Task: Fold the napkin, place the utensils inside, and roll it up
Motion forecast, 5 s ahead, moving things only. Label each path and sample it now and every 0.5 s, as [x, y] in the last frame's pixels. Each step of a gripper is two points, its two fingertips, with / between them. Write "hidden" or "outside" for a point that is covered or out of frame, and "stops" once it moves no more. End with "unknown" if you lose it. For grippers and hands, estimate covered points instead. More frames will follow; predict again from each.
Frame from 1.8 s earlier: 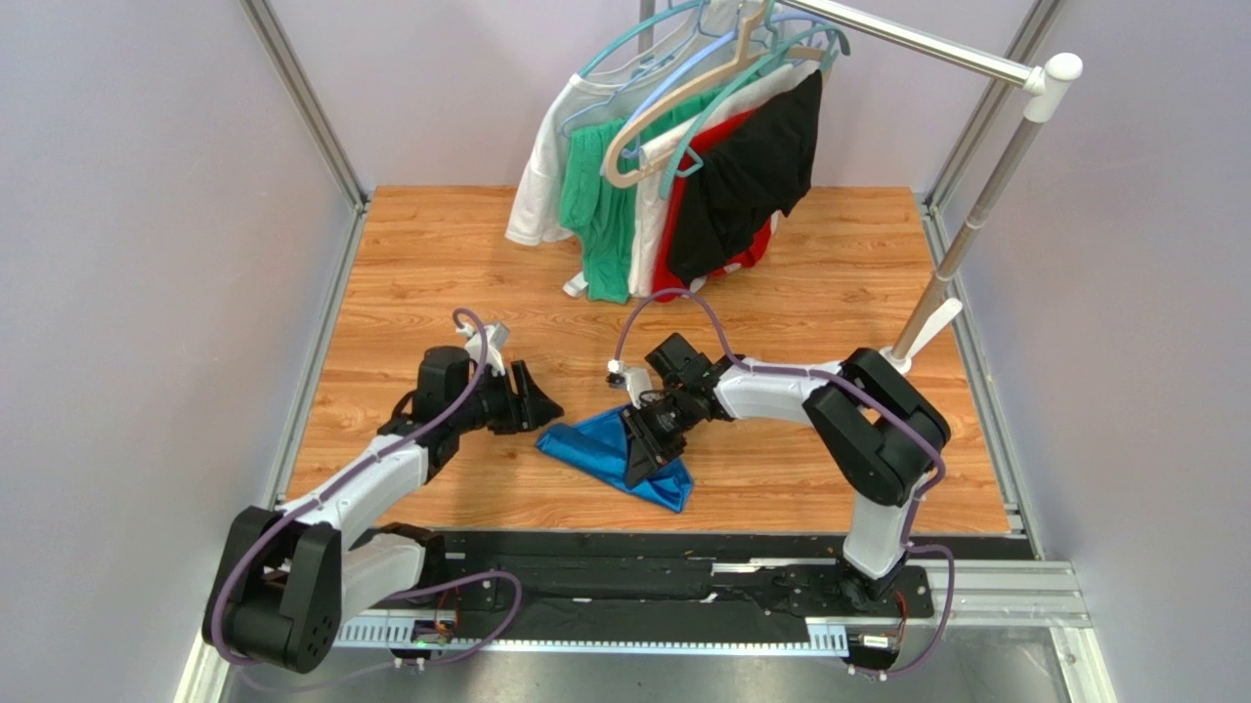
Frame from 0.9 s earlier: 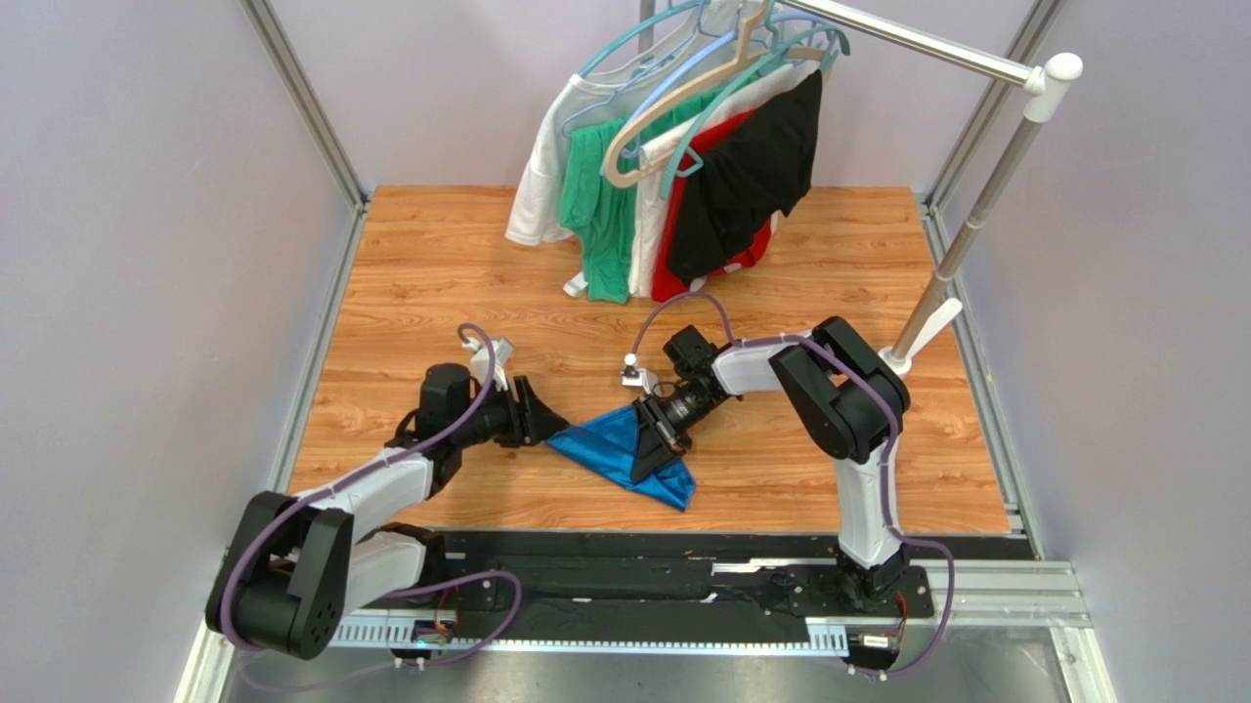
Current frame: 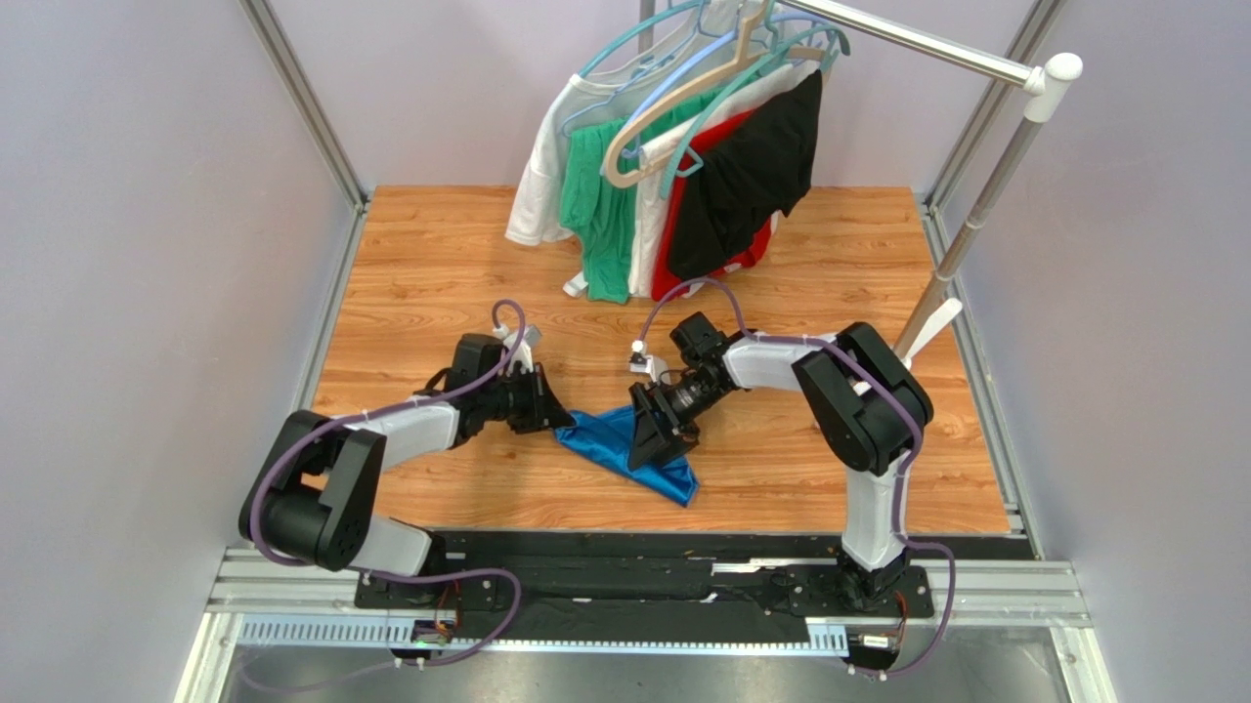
robot's right gripper: [630, 465]/[650, 467] [647, 439]/[676, 425] [634, 474]/[664, 447] [643, 484]/[660, 465] [649, 484]/[651, 483] [643, 486]/[645, 485] [641, 484]/[642, 483] [644, 482]/[645, 481] [647, 478]/[648, 478] [645, 475]/[653, 476] [651, 455]/[676, 450]

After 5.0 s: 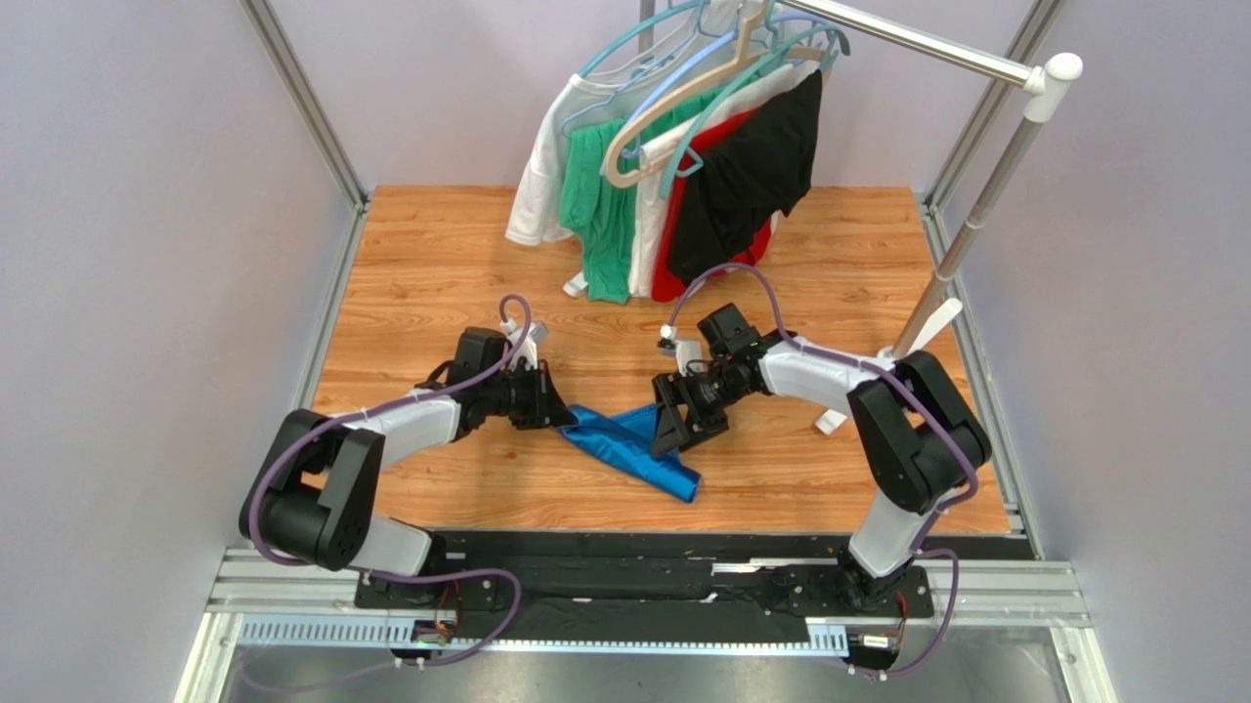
robot's right gripper: [652, 453]/[677, 448] [638, 458]/[669, 435] [632, 486]/[662, 455] [650, 478]/[652, 476] stops

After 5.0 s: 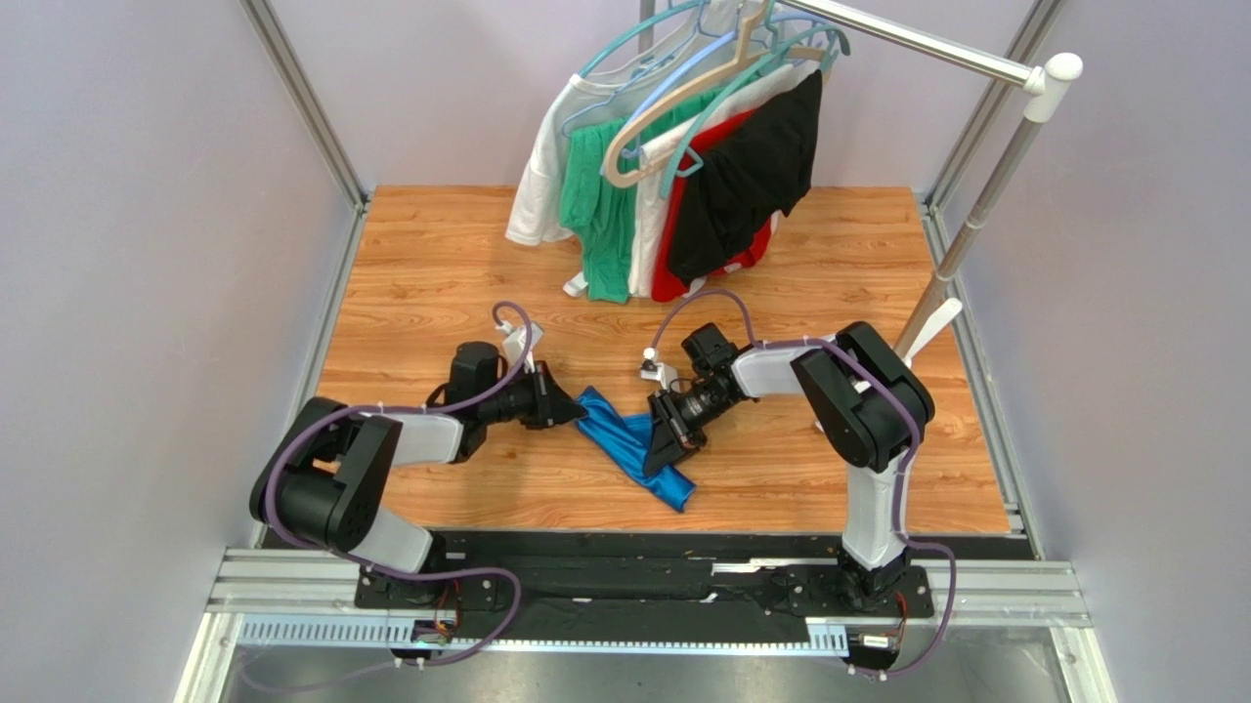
robot's left gripper: [587, 411]/[587, 411] [584, 407]/[584, 407] [581, 413]/[581, 413] [582, 414]/[582, 414] [582, 416]/[582, 416] [583, 416]/[583, 416] [549, 383]/[571, 379] [550, 397]/[570, 393] [562, 398]/[581, 394] [574, 409]/[592, 405] [588, 407]/[589, 407]
robot's right gripper: [644, 473]/[648, 473] [645, 458]/[667, 454] [643, 446]/[673, 426] [618, 473]/[644, 441] [618, 478]/[641, 447] [628, 472]/[636, 462] stops

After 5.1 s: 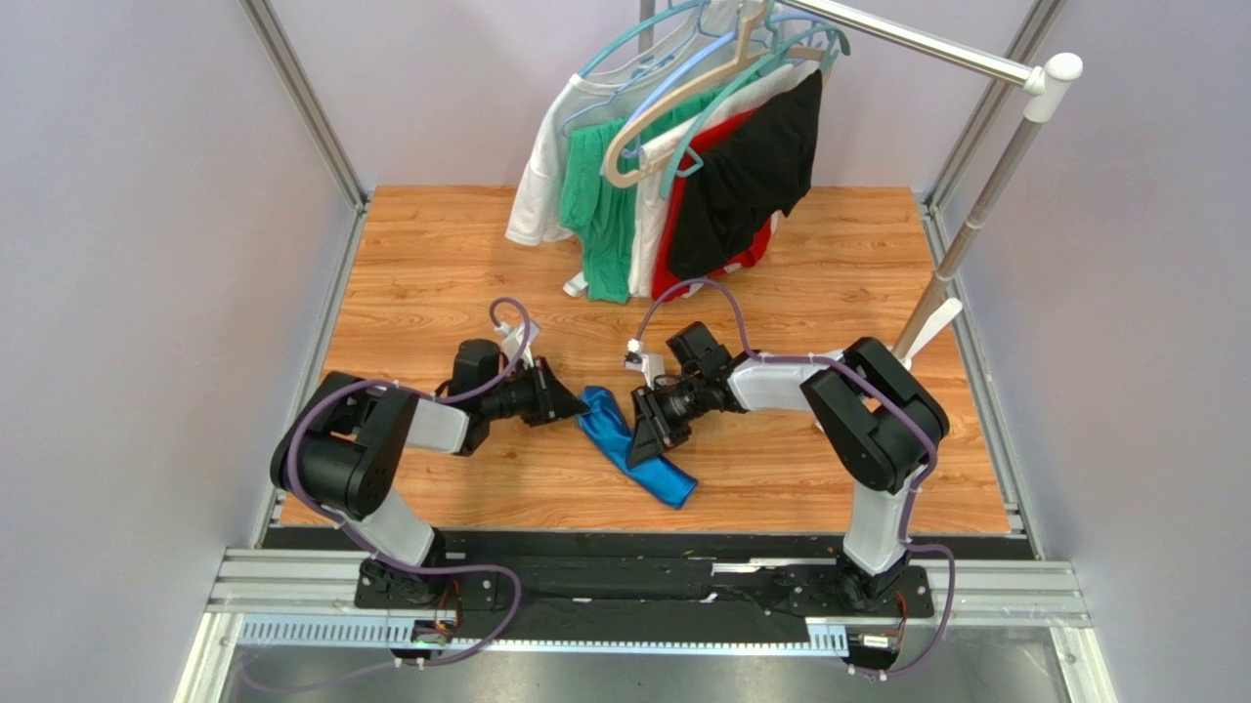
robot's left gripper: [589, 407]/[589, 407] [591, 409]/[591, 409] [591, 408]/[591, 408] [589, 412]/[589, 412] [589, 412]/[589, 412] [590, 410]/[591, 409] [567, 380]/[582, 375] [568, 384]/[583, 378] [577, 392]/[591, 387] [588, 396]/[603, 392] [602, 397]/[603, 397]
robot's right gripper: [628, 463]/[632, 461] [642, 448]/[671, 437] [622, 455]/[654, 422] [617, 478]/[638, 440] [625, 473]/[640, 444] [631, 458]/[637, 448] [632, 449]/[636, 445] [630, 448]/[633, 445] [634, 444]/[638, 442] stops

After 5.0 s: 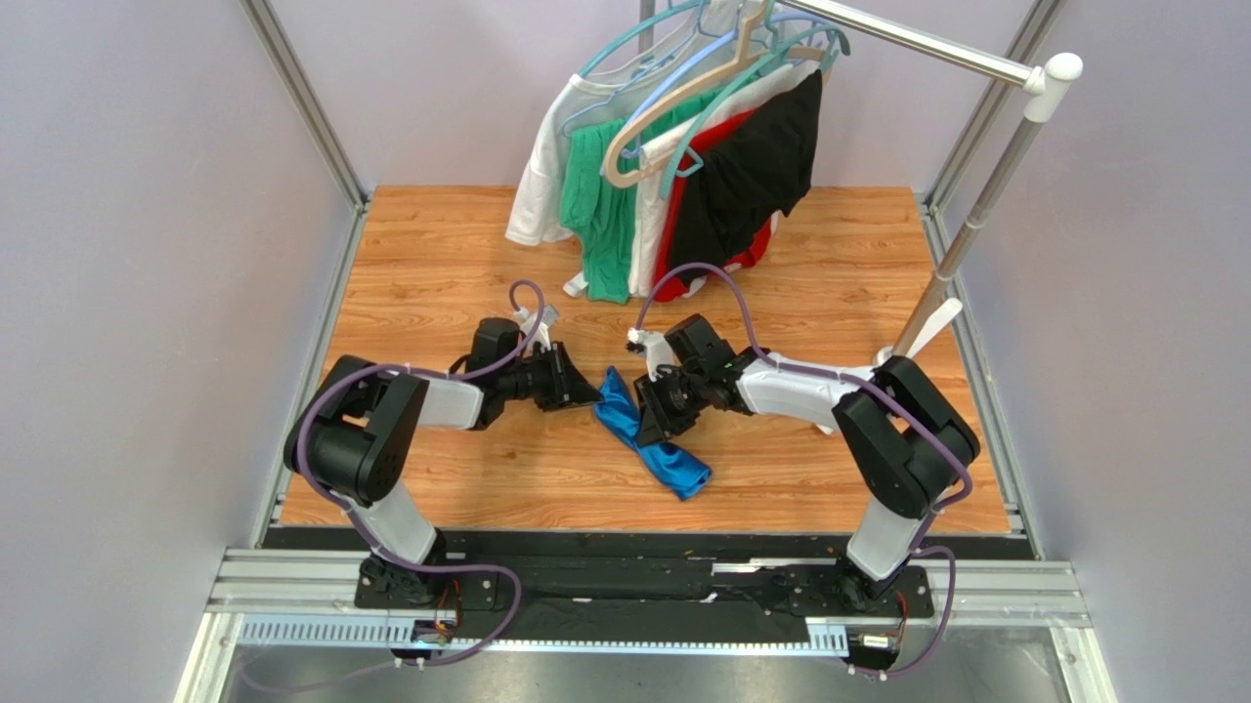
blue napkin: [649, 435] [651, 439] [651, 441] [651, 441] [649, 440] [632, 435] [611, 429] [588, 416] [575, 408] stops
robot's left gripper: [602, 397]/[603, 397] [605, 397]/[605, 397] [605, 394]/[605, 394] [605, 396]/[605, 396] [602, 397]/[602, 397] [582, 389]/[582, 389] [564, 387]/[564, 387] [542, 379]/[542, 379] [514, 370]/[538, 356] [489, 363]/[515, 346] [500, 374]/[525, 358]
robot's right gripper: [639, 442]/[643, 439] [644, 442]/[668, 426] [633, 463]/[664, 433] [645, 476]/[672, 445] [655, 469]/[669, 454] [634, 462]/[644, 451] [616, 458]/[624, 449] [595, 442]/[604, 433] [583, 431]/[591, 422] [578, 425]/[585, 419] [575, 423]/[586, 414]

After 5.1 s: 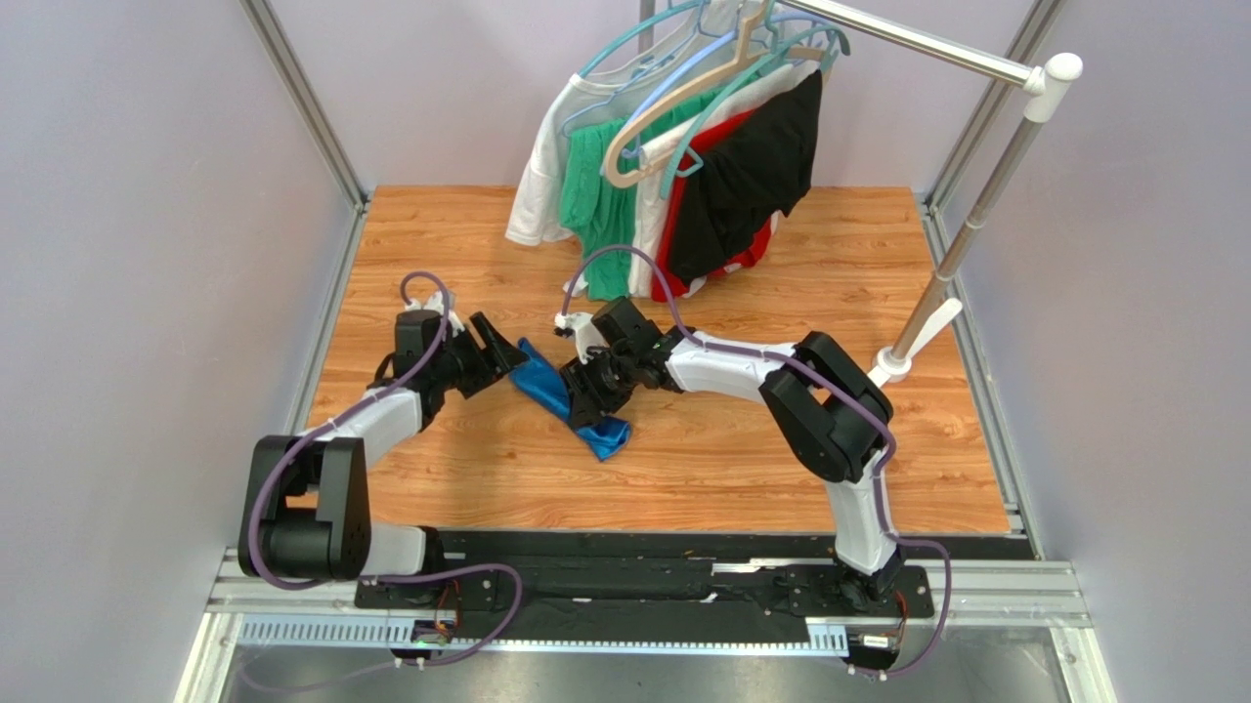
robot's left gripper: [500, 373]/[525, 356] [492, 365]/[519, 348] [499, 371]/[525, 355] [502, 372]/[527, 356] [504, 371]/[529, 355] [504, 375]/[529, 359] [506, 385]/[530, 370] [513, 389]/[534, 375] [533, 382]/[533, 382] [532, 373]/[532, 373] [535, 372]/[535, 372]
robot's right gripper: [574, 423]/[589, 409] [579, 427]/[607, 402] [592, 436]/[621, 406] [600, 444]/[627, 414] [613, 433]/[619, 425] [601, 450]/[605, 446] [602, 454]/[605, 451] [602, 451]/[605, 449] [604, 448]/[606, 447] [601, 444]/[604, 443] [593, 443]/[608, 436]

